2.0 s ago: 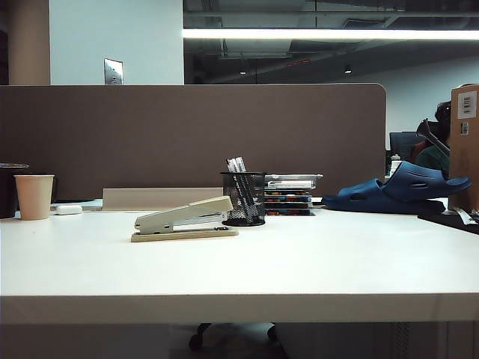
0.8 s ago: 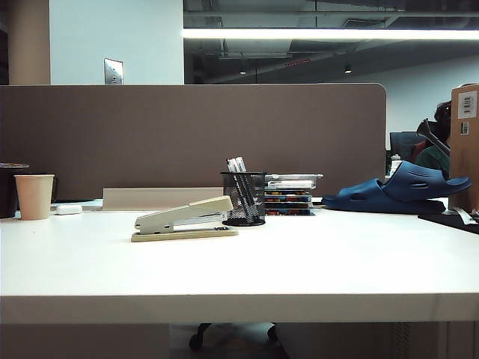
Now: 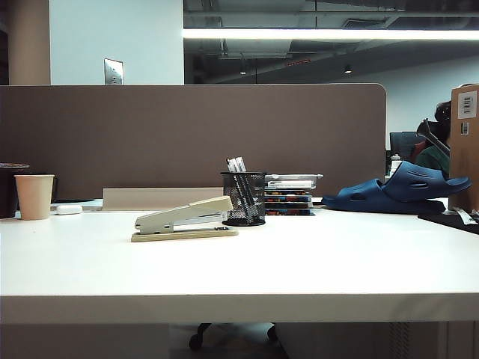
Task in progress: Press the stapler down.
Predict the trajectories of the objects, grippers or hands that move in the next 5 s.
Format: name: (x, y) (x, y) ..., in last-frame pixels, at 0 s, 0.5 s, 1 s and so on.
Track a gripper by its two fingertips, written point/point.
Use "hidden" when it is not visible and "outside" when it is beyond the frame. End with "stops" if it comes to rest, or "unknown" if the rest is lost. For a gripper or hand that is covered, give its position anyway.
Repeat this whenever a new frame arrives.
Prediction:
robot's right gripper: outside outside outside (288, 43)/(288, 43) (242, 104)/(242, 104) (224, 161)/(224, 161) (218, 173)/(218, 173) (216, 188)/(216, 188) (216, 192)/(216, 192) (215, 201)/(215, 201) (218, 205)/(218, 205)

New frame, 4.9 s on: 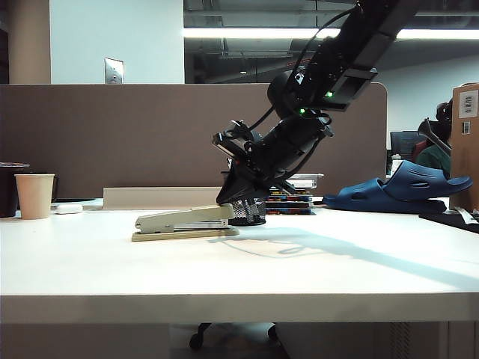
robot's right gripper: (217, 205)/(217, 205) (218, 206)/(218, 206) (217, 207)/(217, 207) (216, 208)/(216, 208) (217, 207)/(217, 207) (218, 194)/(218, 194) (218, 143)/(218, 143) (298, 35)/(298, 35) outside outside outside

